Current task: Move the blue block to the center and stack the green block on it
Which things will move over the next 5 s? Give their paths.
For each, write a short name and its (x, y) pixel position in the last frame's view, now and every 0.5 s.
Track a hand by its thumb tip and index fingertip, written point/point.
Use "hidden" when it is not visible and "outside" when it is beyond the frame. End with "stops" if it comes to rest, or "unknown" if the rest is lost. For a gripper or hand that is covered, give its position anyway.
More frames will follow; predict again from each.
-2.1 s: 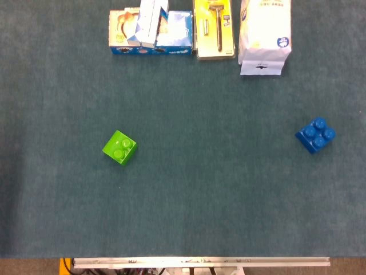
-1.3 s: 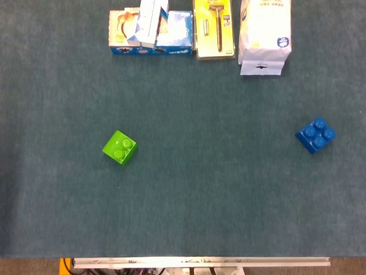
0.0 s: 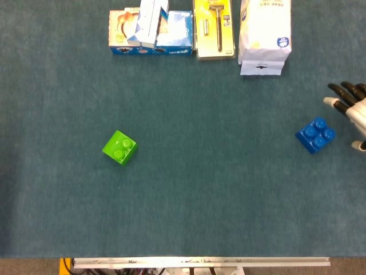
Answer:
blue block: (315, 135) (315, 135) (316, 136) (315, 135) (302, 129) (284, 120) (262, 114) (237, 110) (227, 106) (223, 101) (216, 97)
right robot hand: (353, 144)/(325, 100) (338, 147)/(308, 105) (330, 148)/(305, 113) (325, 147)/(307, 120) (312, 143)/(296, 113) (293, 135)/(279, 103) (270, 129)/(256, 97) (245, 125)/(231, 92) (235, 121)/(223, 89) (230, 115)/(221, 84) (223, 111)/(214, 80)

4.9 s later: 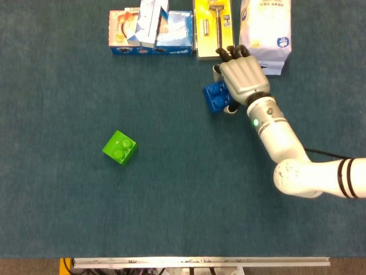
blue block: (219, 95) (203, 103) (195, 107) (190, 111) (186, 112) stops
left robot hand: outside outside outside outside outside outside outside outside (23, 149)/(33, 126) (46, 164)/(69, 115) (70, 167)/(101, 119)
right robot hand: (226, 110)/(217, 78) (209, 117)/(201, 86) (202, 121)/(192, 90) (196, 124)/(186, 94) (192, 127)/(179, 91) (197, 125)/(176, 76) (238, 115)/(216, 64) (303, 123)/(289, 73) (365, 153)/(363, 104) outside outside

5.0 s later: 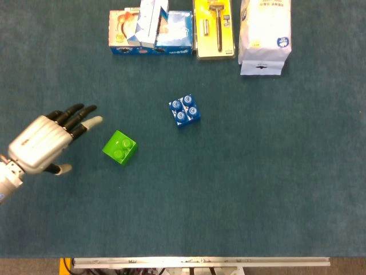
green block: (120, 147) (120, 147) (120, 147) (120, 147) (120, 147) (120, 148) (117, 150) (113, 153) (108, 144) (106, 135) (125, 124)
left robot hand: (70, 167)/(101, 119) (93, 170)/(127, 125) (103, 167)/(142, 133) (106, 164)/(142, 137) (106, 161)/(140, 135) (105, 161)/(134, 136) (104, 163)/(129, 138) (101, 166)/(125, 140) (98, 158)/(118, 128) (100, 150)/(112, 117) (118, 140)/(131, 107)

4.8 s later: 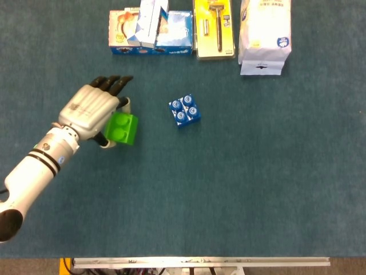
green block: (121, 128) (132, 119) (143, 111) (137, 111) (135, 113) (136, 109) (139, 107) (145, 109) (149, 107) (156, 106) (162, 108)
left robot hand: (113, 144)/(126, 111) (124, 135)/(138, 103) (138, 128)/(148, 94) (134, 128)/(143, 94) (134, 129)/(142, 94) (137, 125)/(139, 90) (141, 123)/(139, 89) (147, 125)/(144, 91) (151, 123)/(148, 89) (159, 122)/(155, 88) (165, 123)/(160, 89)

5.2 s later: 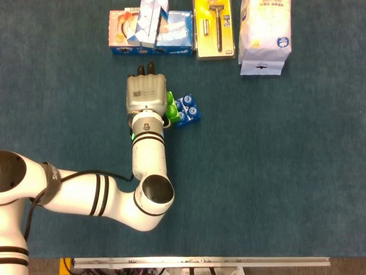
green block: (164, 109) (172, 111) (173, 111) stops
left robot hand: (168, 124)/(162, 91) (174, 126)/(169, 93) (175, 126)/(170, 93) (176, 127)/(171, 94) (178, 129)/(173, 96) (180, 130)/(177, 96) (181, 129)/(179, 89) (178, 128)/(178, 84) (174, 132)/(177, 91) (150, 126)/(154, 84) (145, 116)/(158, 73)

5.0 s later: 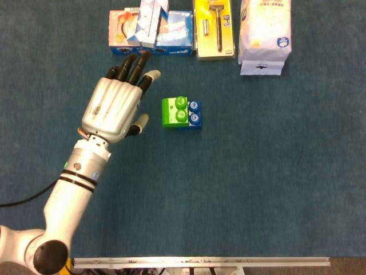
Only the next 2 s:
left robot hand: (145, 116)/(158, 73) (135, 126)/(156, 89) (95, 136)/(112, 104) (49, 147)/(57, 120) (25, 148)/(26, 121)

